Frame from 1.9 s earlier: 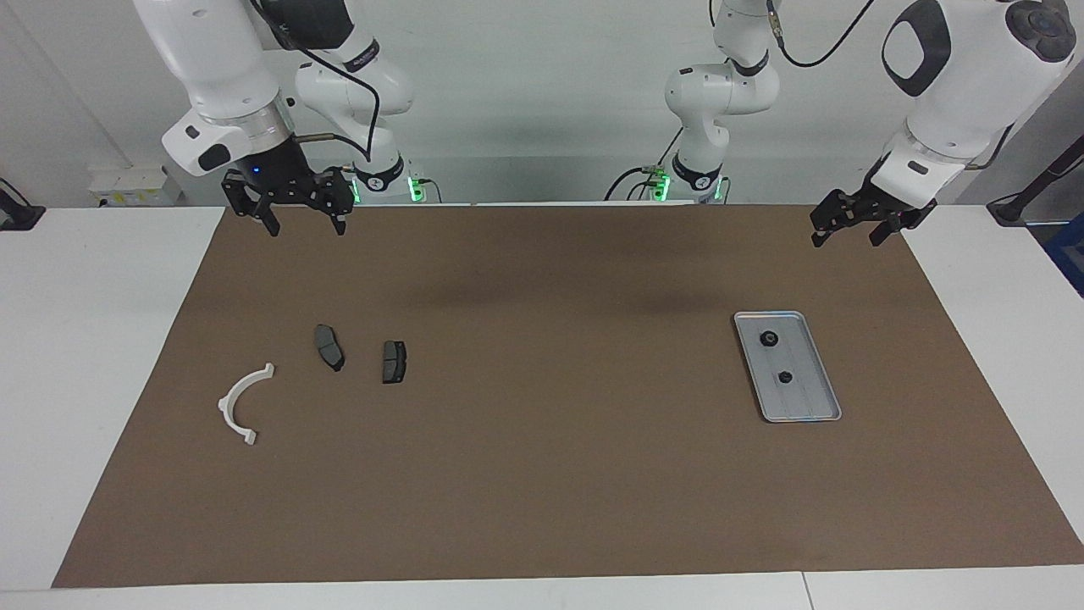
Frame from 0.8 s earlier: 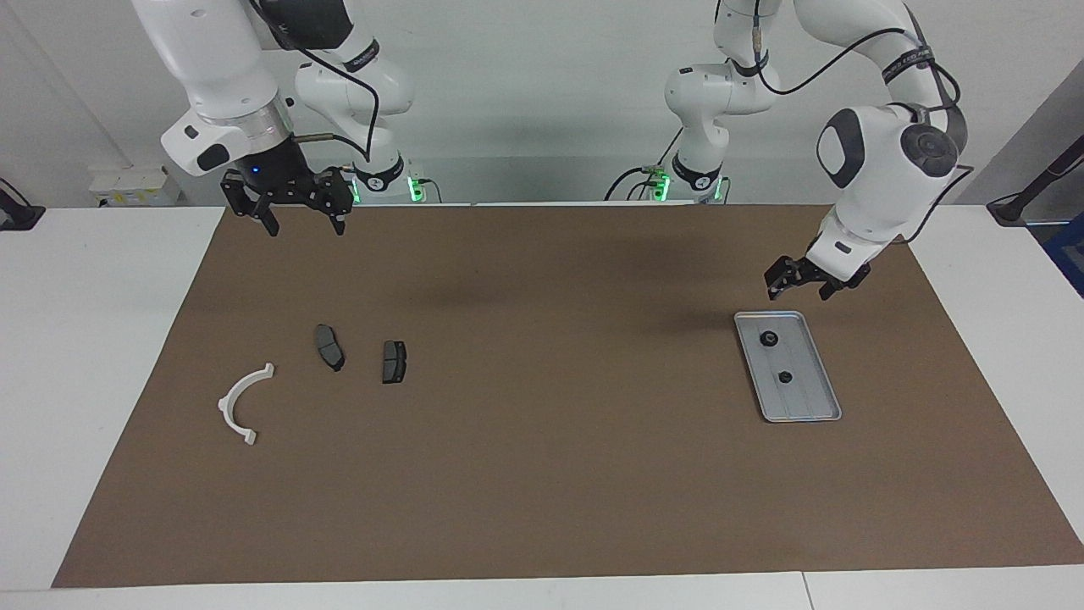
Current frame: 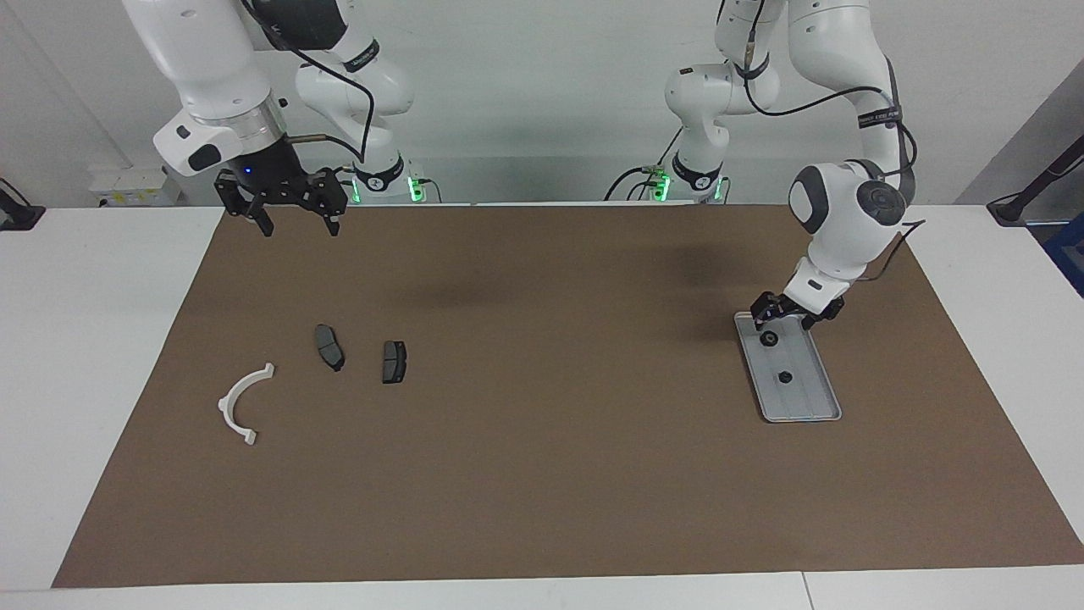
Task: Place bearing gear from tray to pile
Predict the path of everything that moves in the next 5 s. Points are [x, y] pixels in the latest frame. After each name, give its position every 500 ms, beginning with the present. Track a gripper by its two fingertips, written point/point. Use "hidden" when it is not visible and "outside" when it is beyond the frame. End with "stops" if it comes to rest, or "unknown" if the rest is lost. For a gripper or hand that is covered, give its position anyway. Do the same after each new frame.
larger black bearing gear: [769, 337] [769, 337] [773, 338] [759, 331] [624, 342] [574, 351] stops
robot's left gripper: [761, 326]/[805, 325] [757, 340]/[799, 339] [770, 344]/[785, 343] [733, 332]/[750, 329] [573, 336]/[589, 331] [569, 359]/[584, 354] [569, 362]/[592, 353] [686, 341]/[733, 328] [805, 339]/[853, 333] [795, 366]/[839, 361] [782, 373]/[826, 369]
robot's right gripper: [272, 231]/[333, 231] [271, 231]/[332, 231] [269, 231]/[330, 231] [266, 231]/[327, 231] [265, 231]/[326, 231] [282, 259]/[340, 258] [335, 316]/[387, 319] [421, 345]/[467, 353] [501, 331]/[546, 344] [547, 351]/[589, 371] [562, 347]/[603, 367]

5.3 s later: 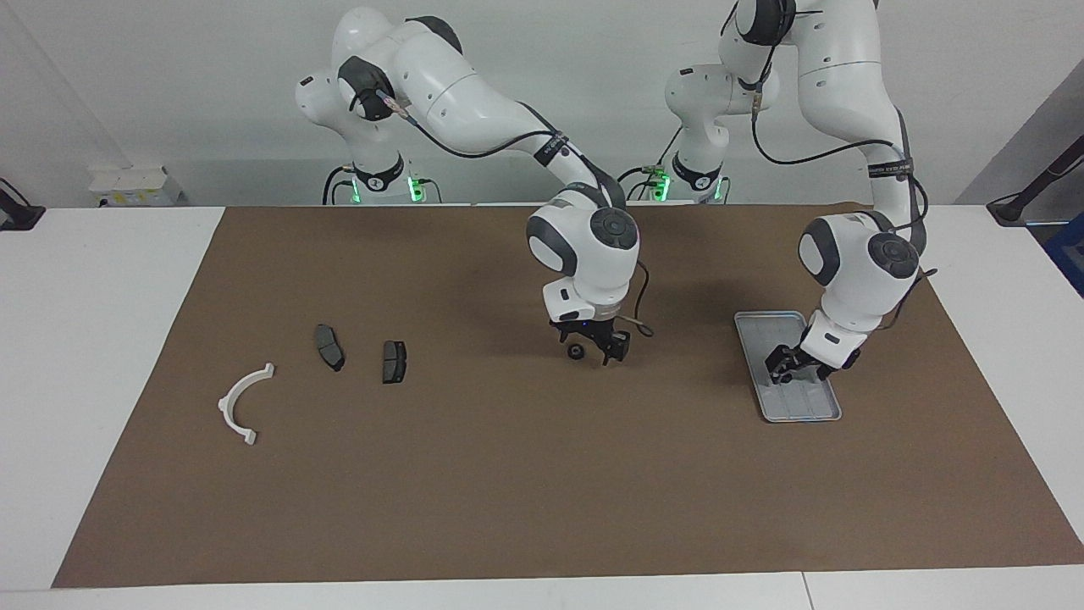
larger black bearing gear: [576, 351] [576, 351] [576, 351] [578, 351] [566, 352] [488, 352] [350, 373] [307, 420] [315, 437] stops
smaller black bearing gear: [784, 376] [784, 377] [799, 370] [845, 345] [855, 339] [835, 340] [735, 337] [594, 320] [577, 325] [567, 332] [569, 332]
robot's left gripper: [778, 379]/[821, 375] [778, 382]/[809, 380] [787, 379]/[799, 378] [852, 342]/[864, 341] [857, 340]/[870, 339] [854, 341]/[866, 340] [700, 341]/[712, 338] [595, 324]/[606, 321] [573, 330]/[583, 326] [565, 337]/[575, 333] [564, 341]/[581, 335]
robot's right gripper: [566, 342]/[606, 363] [556, 349]/[591, 369] [557, 346]/[592, 366] [569, 351]/[585, 360] [568, 352]/[583, 360] [484, 342]/[502, 349] [305, 387]/[327, 384] [301, 426]/[321, 422] [307, 443]/[326, 439] [301, 443]/[330, 436] [286, 418]/[341, 406]

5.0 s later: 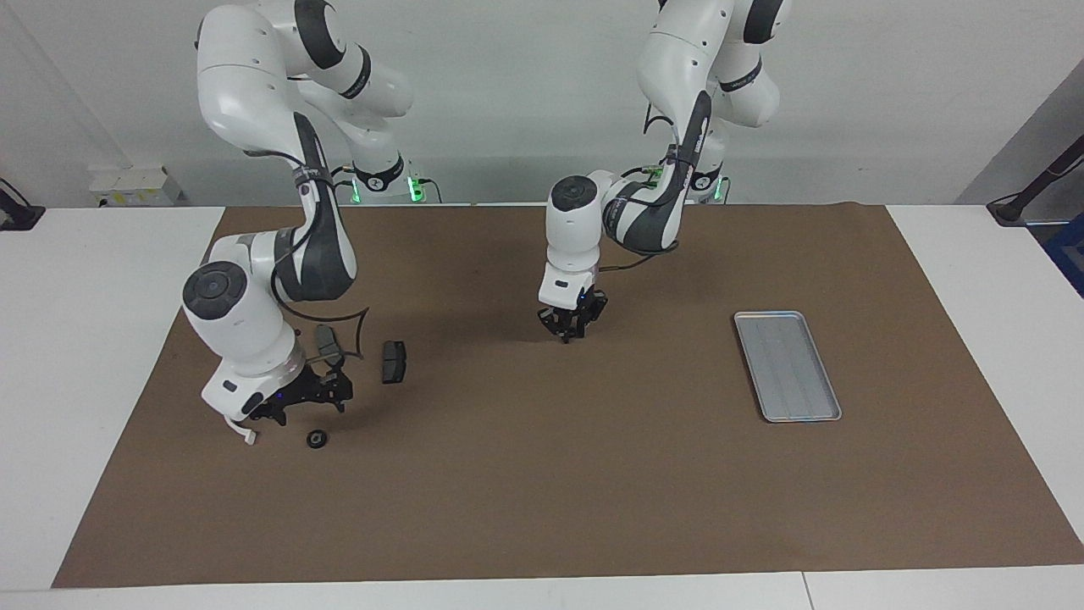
smaller black bearing gear: [569, 332] [569, 332] [569, 332] [569, 332] [569, 332] [569, 332] [569, 332] [569, 332] [567, 332] [484, 351] [395, 393]
robot's left gripper: [565, 341]/[580, 335] [595, 333]/[638, 315] [771, 319]/[817, 299] [851, 261]/[901, 250] [849, 232]/[900, 222] [840, 229]/[895, 223] [816, 231]/[872, 228] [804, 229]/[859, 226] [804, 229]/[858, 227] [802, 232]/[856, 229] [801, 237]/[854, 235]
robot's right gripper: [286, 419]/[340, 407] [292, 405]/[348, 393] [339, 385]/[395, 381] [464, 337]/[510, 355] [546, 320]/[585, 343] [558, 326]/[594, 349] [551, 322]/[585, 345] [562, 331]/[574, 339] [560, 331]/[569, 337] [477, 341]/[490, 346] [368, 406]/[381, 407]

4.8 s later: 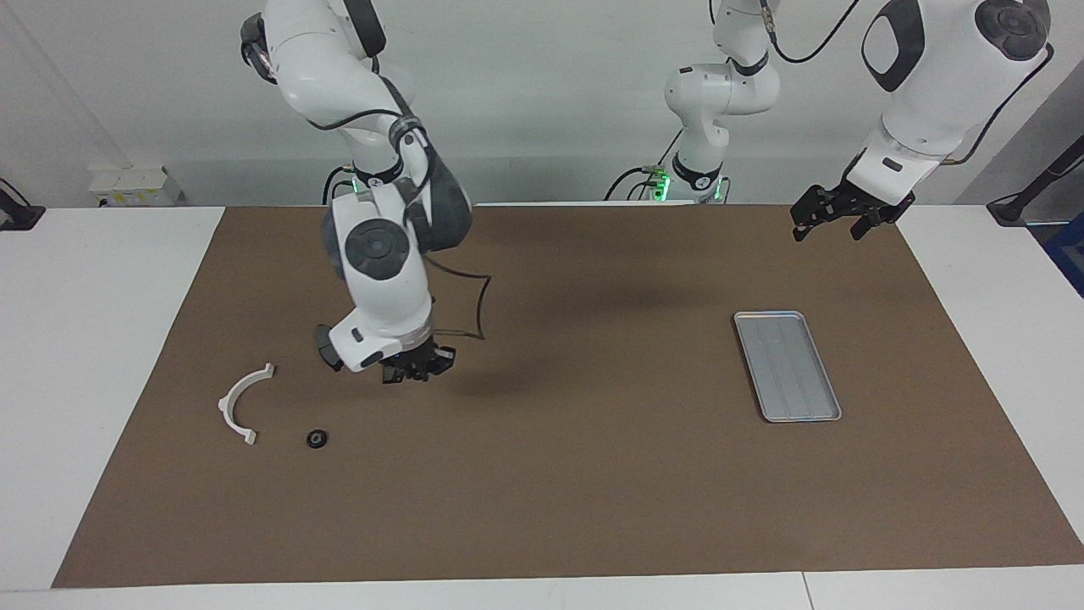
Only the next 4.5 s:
smaller black bearing gear: [417, 373] [371, 415] [373, 427] stops
robot's right gripper: [413, 373]/[427, 375] [366, 419]/[378, 418] [366, 431]/[379, 430] [352, 430]/[391, 429] [340, 429]/[390, 428] [312, 356]/[369, 357] [289, 215]/[352, 218] [292, 193]/[354, 196] stops

